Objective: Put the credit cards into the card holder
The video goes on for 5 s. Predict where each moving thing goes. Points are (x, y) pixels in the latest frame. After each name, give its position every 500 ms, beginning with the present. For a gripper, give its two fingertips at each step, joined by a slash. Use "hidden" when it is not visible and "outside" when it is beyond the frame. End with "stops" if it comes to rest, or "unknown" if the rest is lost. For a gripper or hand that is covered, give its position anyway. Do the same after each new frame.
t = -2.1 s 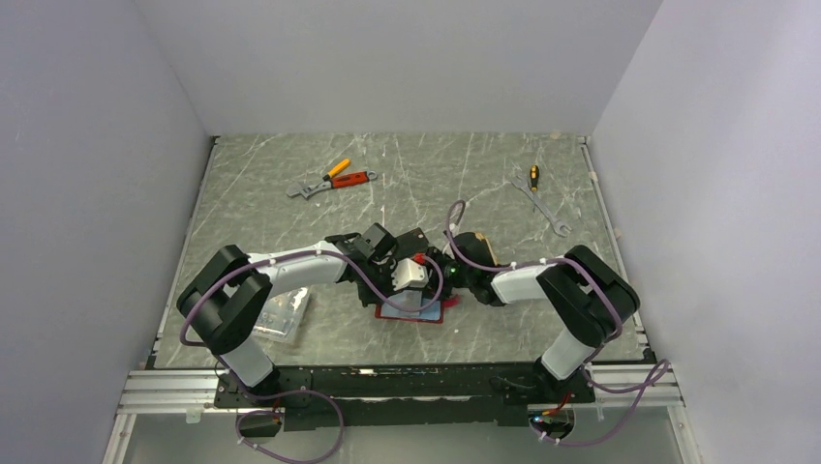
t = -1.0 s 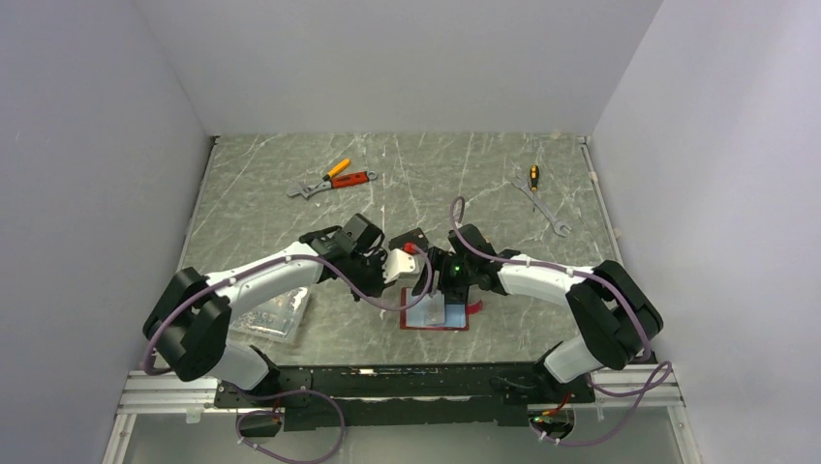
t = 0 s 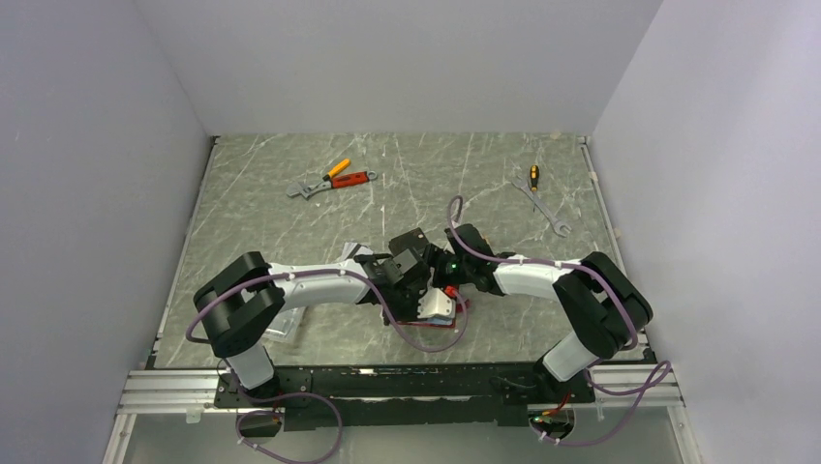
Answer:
robot's left gripper: (406, 321)/(406, 321) (407, 319)/(407, 319) (408, 320)/(408, 320) (403, 322)/(403, 322) (388, 318)/(388, 318) (381, 304)/(381, 304) (377, 311)/(377, 311) (377, 314)/(377, 314) (377, 315)/(377, 315) (374, 313)/(374, 313) (375, 301)/(375, 301)
robot's right gripper: (406, 288)/(425, 297) (412, 291)/(435, 298) (418, 296)/(442, 304) (430, 304)/(445, 310) (428, 309)/(434, 312) (422, 312)/(425, 313) (412, 311)/(414, 311) (403, 308)/(405, 309) (409, 304)/(419, 308) (417, 312)/(417, 312) (408, 311)/(408, 311)

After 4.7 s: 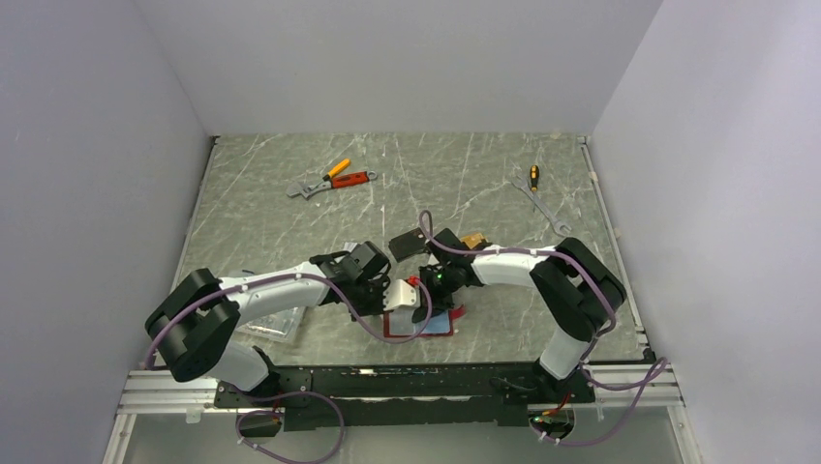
robot's left gripper: (375, 313)/(375, 313) (367, 276)/(367, 276) (345, 199)/(363, 231) (338, 177)/(362, 204) (376, 216)/(395, 234) (394, 220)/(408, 237) (394, 226)/(406, 244) (400, 234)/(405, 242) (392, 231)/(394, 234) stops
robot's right gripper: (413, 319)/(413, 320) (413, 291)/(421, 294) (418, 236)/(441, 243) (420, 239)/(450, 246) (424, 245)/(436, 250) (424, 238)/(439, 247) (427, 237)/(440, 245) (425, 237)/(438, 246) (425, 237)/(437, 246) (426, 238)/(436, 246) (416, 226)/(427, 233)

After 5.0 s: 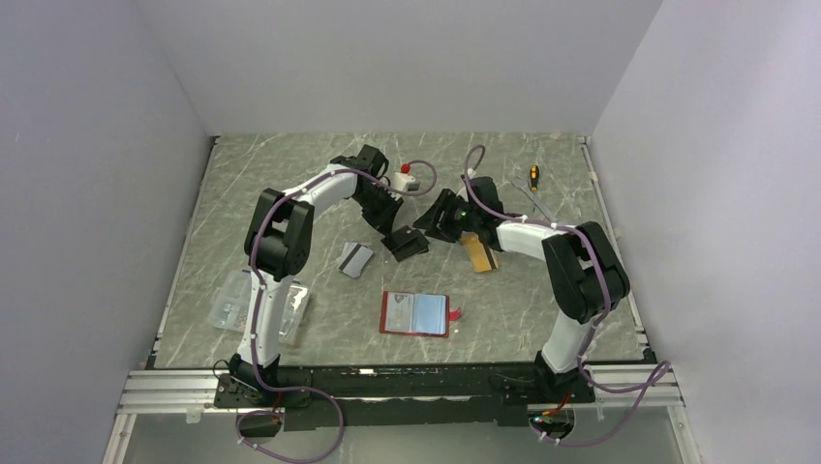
black credit card: (402, 240) (402, 241) (402, 241) (402, 243) (401, 244) (399, 246) (423, 267) (451, 310) (454, 319) stops
robot's left gripper: (390, 235)/(391, 236) (390, 236)/(391, 237) (390, 239)/(390, 240) (389, 248)/(389, 248) (388, 249)/(388, 249) (386, 235)/(388, 237) (374, 264)/(377, 269) (388, 296)/(390, 300) (385, 297)/(385, 300) stops
robot's right gripper: (413, 225)/(424, 233) (398, 238)/(408, 246) (398, 238)/(407, 247) (400, 240)/(405, 246) (400, 244)/(402, 246) (400, 245)/(400, 245) (424, 260)/(424, 260) (456, 309)/(456, 309) (457, 315)/(457, 315) (457, 312)/(457, 312) (452, 318)/(452, 318)

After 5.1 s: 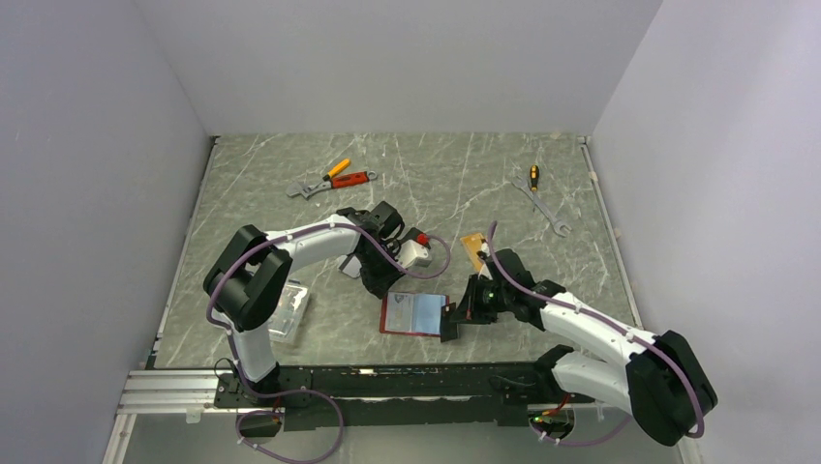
black credit card: (448, 322) (454, 320) (453, 318) (447, 322) (444, 324) (439, 323) (424, 318) (411, 313) stops
robot's left gripper: (383, 296)/(383, 297) (383, 296)/(383, 297) (415, 285)/(415, 287) (429, 300)/(429, 302) (419, 303)/(419, 305) (411, 301)/(411, 302) (403, 286)/(403, 287) (383, 275)/(383, 276) (390, 299)/(390, 299) (385, 309)/(385, 310) (383, 310)/(383, 311)
robot's right gripper: (452, 319)/(452, 319) (456, 317)/(457, 317) (455, 314)/(456, 314) (451, 318)/(451, 318) (449, 320)/(449, 320) (444, 319)/(445, 319) (430, 312)/(431, 312) (411, 309)/(411, 309) (419, 312)/(420, 312) stops

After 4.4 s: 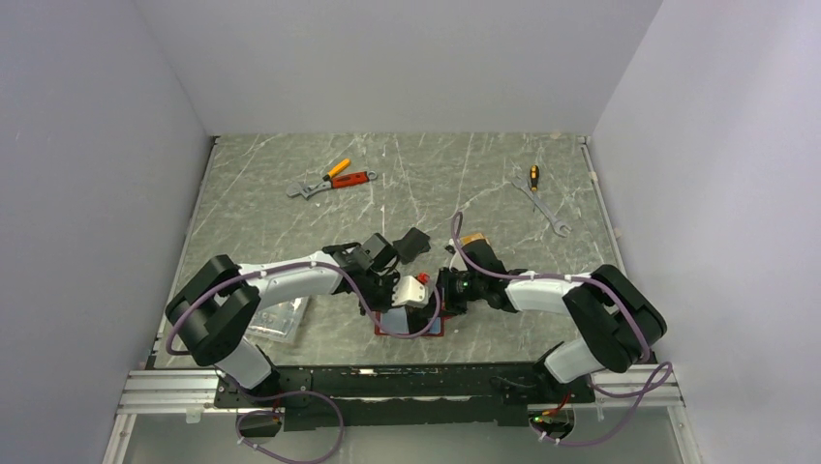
black credit card: (417, 317) (416, 317) (416, 317) (414, 314) (412, 305) (409, 298) (407, 298) (409, 299) (416, 300) (424, 301) (422, 307)
robot's left gripper: (386, 310)/(386, 311) (382, 310)/(382, 311) (382, 310)/(382, 310) (379, 310)/(379, 310) (376, 311)/(376, 311) (375, 311)/(375, 311) (371, 314)/(371, 314) (365, 322)/(365, 322) (374, 324)/(374, 324) (385, 333)/(385, 333) (385, 333)/(385, 333)
robot's right gripper: (421, 313)/(421, 313) (424, 313)/(424, 314) (421, 313)/(421, 313) (417, 310)/(417, 310) (413, 302)/(413, 302) (411, 295)/(411, 296) (407, 299)/(408, 299) (410, 298)/(410, 298) (418, 299)/(418, 299) (428, 300)/(428, 300) (422, 307)/(422, 307)

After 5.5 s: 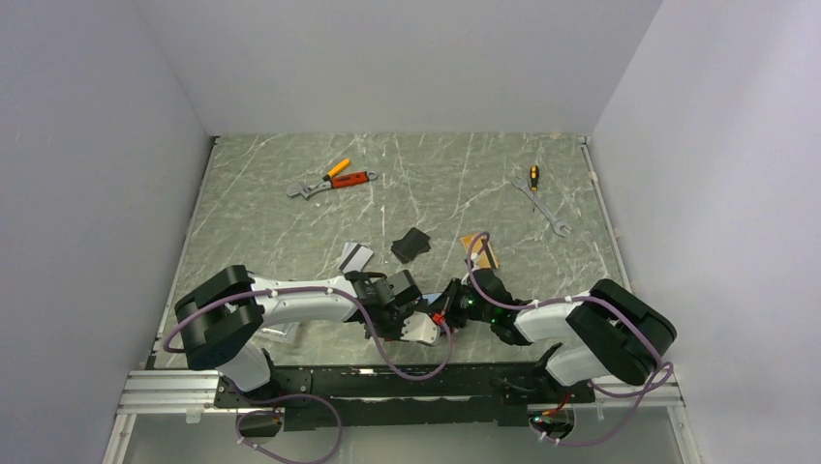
robot's left gripper: (385, 333)/(385, 333) (385, 333)/(385, 333) (385, 332)/(385, 332) (385, 332)/(385, 332) (384, 332)/(384, 332) (381, 331)/(381, 331) (376, 324)/(376, 324) (377, 323)/(377, 323) (363, 288)/(363, 288) (363, 209)/(374, 244) (389, 191)/(406, 220)
robot's right gripper: (420, 314)/(421, 314) (414, 311)/(414, 312) (416, 303)/(432, 308) (420, 305)/(422, 306) (408, 309)/(409, 309) (419, 306)/(420, 306) (409, 313)/(409, 314) (410, 313)/(411, 313) (436, 277)/(450, 282) (469, 241)/(491, 254) (488, 229)/(511, 246)

